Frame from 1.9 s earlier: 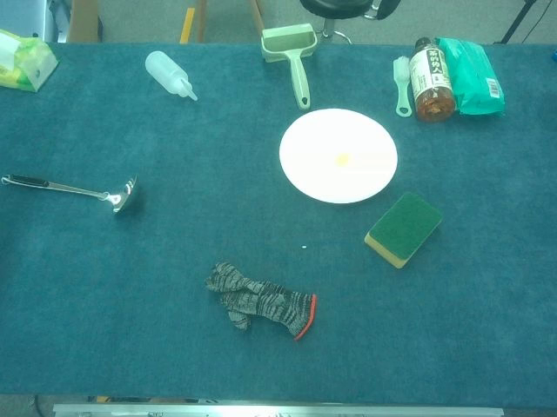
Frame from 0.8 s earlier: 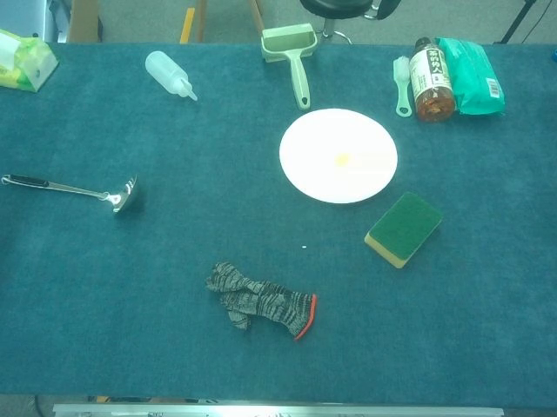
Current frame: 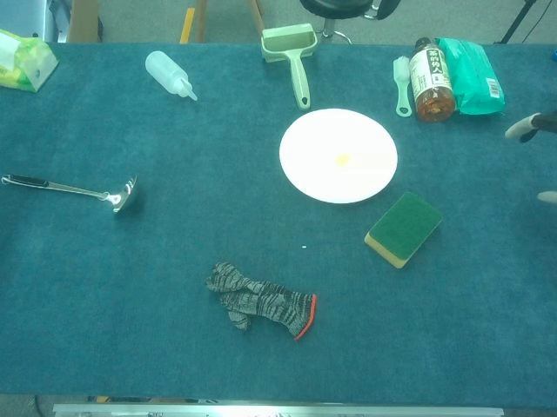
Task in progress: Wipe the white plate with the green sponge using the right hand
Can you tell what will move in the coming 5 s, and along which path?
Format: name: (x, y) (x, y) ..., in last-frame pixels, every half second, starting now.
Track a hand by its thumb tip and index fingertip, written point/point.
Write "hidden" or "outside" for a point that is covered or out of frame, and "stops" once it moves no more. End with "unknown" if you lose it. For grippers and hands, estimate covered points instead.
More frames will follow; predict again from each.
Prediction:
green and yellow sponge: (403, 230) (403, 230) (403, 230) (403, 230) (403, 230) (403, 230) (403, 230) (408, 229) (397, 219) (391, 176) (381, 155)
five-fingered robot hand: (538, 196)/(507, 136) (510, 212)/(472, 158) (478, 216)/(435, 168) (470, 223)/(417, 181) (456, 223)/(401, 184) (441, 231)/(386, 195) (433, 237)/(379, 202) (437, 236)/(389, 205) (423, 229)/(379, 193) (416, 188)/(375, 149) (406, 164)/(369, 129)

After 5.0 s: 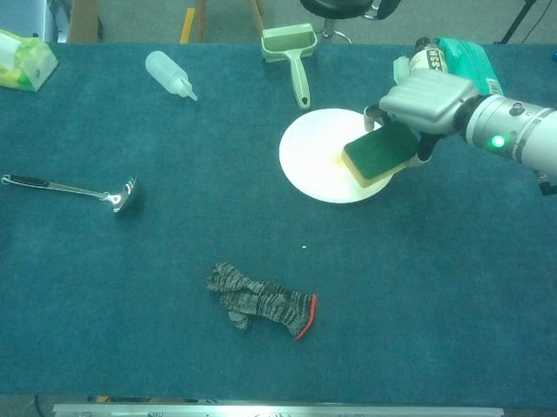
green and yellow sponge: (381, 155) (370, 143) (351, 150) (362, 143) (370, 136) (374, 139) (373, 141) (363, 143) (372, 142) (375, 135) (365, 142)
five-fingered robot hand: (406, 164)/(369, 129) (393, 152)/(361, 121) (376, 156)/(342, 129) (387, 149)/(353, 121) (394, 141)/(360, 113) (399, 143)/(364, 117) (398, 144)/(363, 118) (388, 146)/(353, 121) (396, 145)/(361, 120) (401, 137)/(365, 112) (390, 144)/(355, 120)

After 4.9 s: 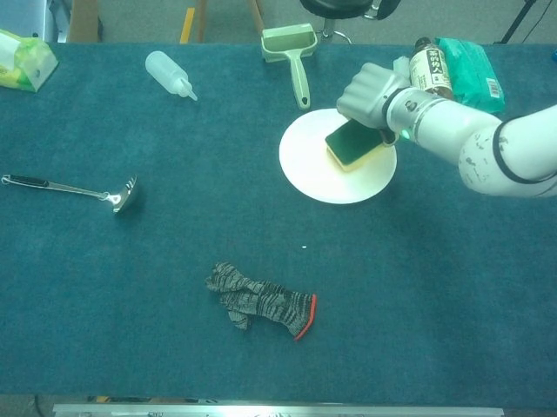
green and yellow sponge: (359, 142) (389, 138) (385, 130) (390, 136) (392, 135) (399, 134) (430, 160) (469, 195) (482, 212) stops
five-fingered robot hand: (384, 144)/(349, 121) (414, 141)/(378, 116) (411, 134)/(374, 107) (416, 138)/(380, 113) (418, 138)/(382, 112) (428, 140)/(389, 109) (463, 167)/(421, 133) (503, 204)/(459, 167) (521, 224)/(458, 166) (517, 198)/(452, 121) outside

